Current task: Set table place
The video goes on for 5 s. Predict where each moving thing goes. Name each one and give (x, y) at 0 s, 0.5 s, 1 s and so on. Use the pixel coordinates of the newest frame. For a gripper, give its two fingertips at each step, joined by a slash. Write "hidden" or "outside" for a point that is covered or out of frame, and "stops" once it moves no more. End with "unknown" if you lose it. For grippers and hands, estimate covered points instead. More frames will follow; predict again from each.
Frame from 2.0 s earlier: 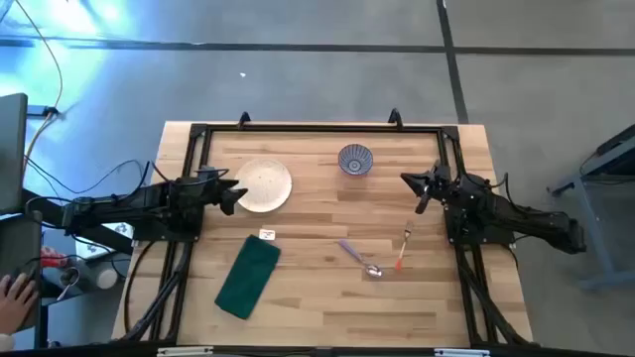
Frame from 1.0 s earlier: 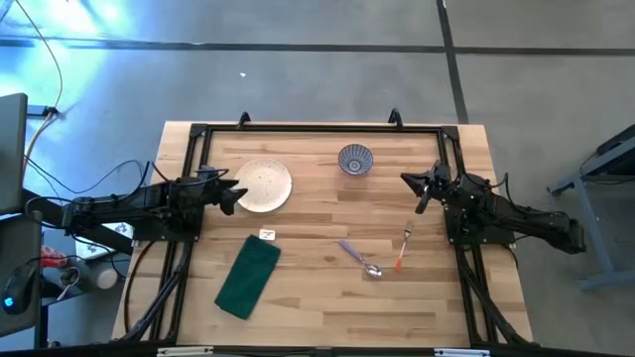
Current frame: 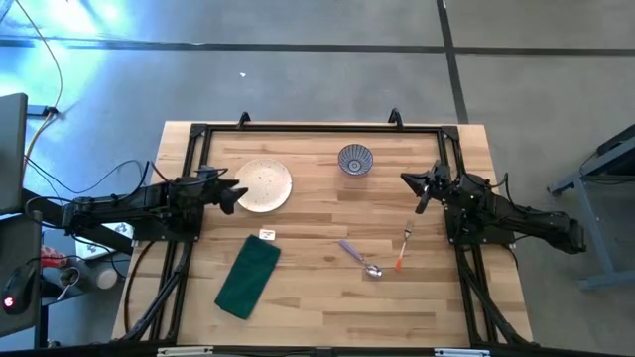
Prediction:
white speckled plate: (263, 185) (263, 185) (263, 185) (263, 185) (263, 185) (263, 185) (263, 185) (263, 185) (266, 188) (287, 202) (303, 210)
robot's left gripper: (240, 183)/(248, 190) (241, 186)/(248, 188) (242, 184)/(249, 185) (242, 184)/(248, 184) (246, 192)/(250, 193) (257, 188)/(257, 188) (269, 188)/(269, 188) (265, 187)/(265, 187) (267, 190)/(267, 190) (295, 208)/(295, 208) (314, 211)/(314, 211)
robot's right gripper: (401, 175)/(401, 175) (403, 170)/(403, 170) (404, 168)/(404, 168) (404, 168)/(404, 168) (405, 167)/(405, 167) (412, 155)/(412, 155) (419, 136)/(419, 136) (412, 137)/(412, 137) stops

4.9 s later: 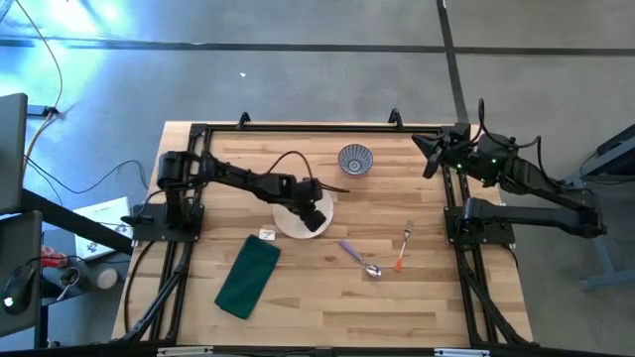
white speckled plate: (303, 210) (303, 210) (310, 211) (318, 212) stops
blue striped bowl: (355, 160) (355, 160) (355, 160) (355, 160) (355, 160) (355, 160) (355, 160) (357, 165) (336, 182) (330, 195) (323, 208)
robot's left gripper: (312, 212)/(312, 212) (299, 194)/(299, 194) (286, 212)/(286, 212) (307, 213)/(307, 213) (316, 199)/(316, 199) (285, 181)/(288, 185) (263, 167)/(272, 179) stops
robot's right gripper: (411, 136)/(411, 136) (411, 137)/(411, 137) (411, 139)/(411, 139) (411, 138)/(411, 138) (403, 141)/(403, 141) (378, 151)/(383, 147) (366, 158)/(375, 151) (366, 158)/(367, 158) (345, 171)/(346, 171) (332, 195)/(332, 195) (331, 198)/(331, 198)

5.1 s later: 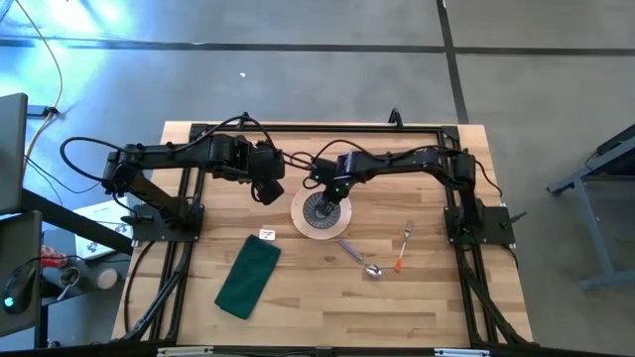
orange-handled fork: (404, 246) (404, 246) (404, 246) hidden hidden hidden hidden (374, 198) (366, 200) (363, 205) (363, 207)
robot's left gripper: (260, 165)/(269, 177) (260, 165)/(269, 177) (272, 163)/(278, 176) stops
robot's right gripper: (330, 199)/(331, 199) (331, 196)/(334, 192) (368, 205)/(373, 202) (392, 255)/(399, 255) (400, 254)/(406, 255) (401, 248)/(405, 249) (392, 224)/(392, 224) (377, 197)/(377, 197) (363, 205)/(363, 205) stops

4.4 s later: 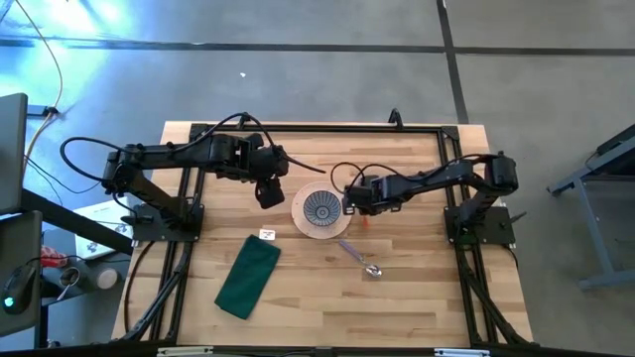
robot's left gripper: (272, 166)/(277, 180) (272, 166)/(277, 180) (272, 166)/(277, 180) (272, 167)/(277, 181) (272, 167)/(277, 181) (273, 167)/(277, 181) (273, 167)/(277, 181) (273, 167)/(277, 181) (273, 169)/(277, 183) (273, 169)/(277, 183) (289, 189)/(290, 203)
robot's right gripper: (363, 208)/(363, 208) (366, 209)/(366, 209) (366, 212)/(366, 212) (364, 215)/(364, 215) (360, 212)/(365, 212) (363, 254)/(367, 253) (359, 263)/(363, 261) (357, 265)/(361, 262) (362, 260)/(365, 256) (362, 258)/(363, 257) (373, 237)/(373, 237)

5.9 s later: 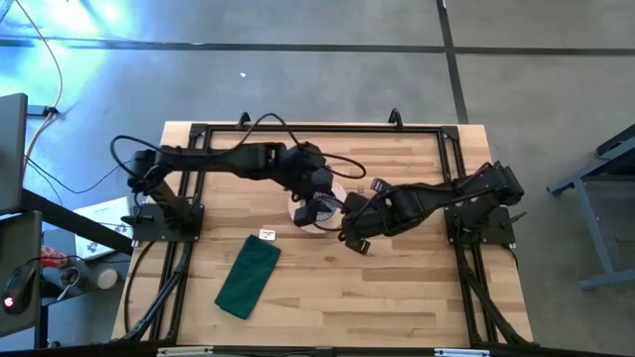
purple-handled spoon: hidden (329, 209) (328, 208) (327, 207) (325, 206) (324, 198) (315, 185) hidden hidden (296, 192) (302, 200)
robot's left gripper: (333, 197)/(331, 211) (338, 192)/(337, 207) (335, 193)/(334, 207) (334, 202)/(334, 207) (334, 204)/(334, 205) (330, 200)/(330, 201) (314, 188)/(314, 189) (303, 193)/(303, 193) (299, 202)/(299, 202) (298, 203)/(298, 203) (298, 212)/(299, 212)
robot's right gripper: (356, 214)/(356, 214) (353, 212)/(353, 212) (349, 211)/(349, 211) (349, 211)/(349, 211) (348, 211)/(348, 211) (348, 212)/(348, 211) (367, 202)/(372, 195) (389, 183)/(394, 176) (394, 172)/(398, 164) stops

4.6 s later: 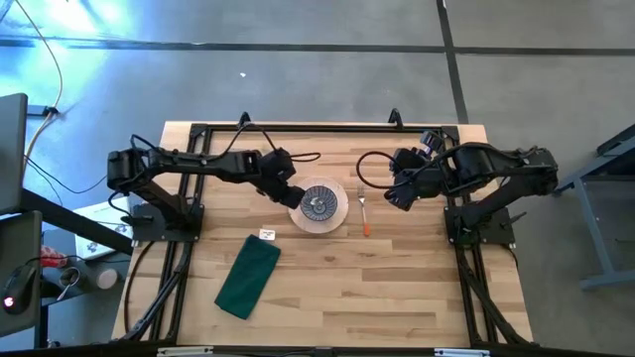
purple-handled spoon: (296, 192) (304, 202) (304, 203) (304, 203) (306, 205) (309, 208) (309, 208) (309, 208) (309, 206) (309, 197) (310, 195)
dark green napkin: (248, 276) (248, 276) (248, 276) (248, 276) (248, 276) (248, 276) (248, 276) (248, 276) (250, 243) (249, 216) (251, 213)
robot's left gripper: (297, 205)/(298, 205) (298, 211)/(299, 211) (298, 209)/(299, 209) (297, 207)/(301, 209) (293, 206)/(297, 209) (280, 195)/(281, 197) (259, 256)/(259, 256) (250, 263)/(250, 263) (245, 231)/(245, 231) (248, 203)/(248, 203) (251, 201)/(251, 201)
robot's right gripper: (394, 169)/(398, 161) (394, 169)/(398, 161) (394, 169)/(398, 161) (394, 169)/(398, 161) (394, 171)/(398, 163) (395, 160)/(399, 155) (403, 137)/(403, 137) stops

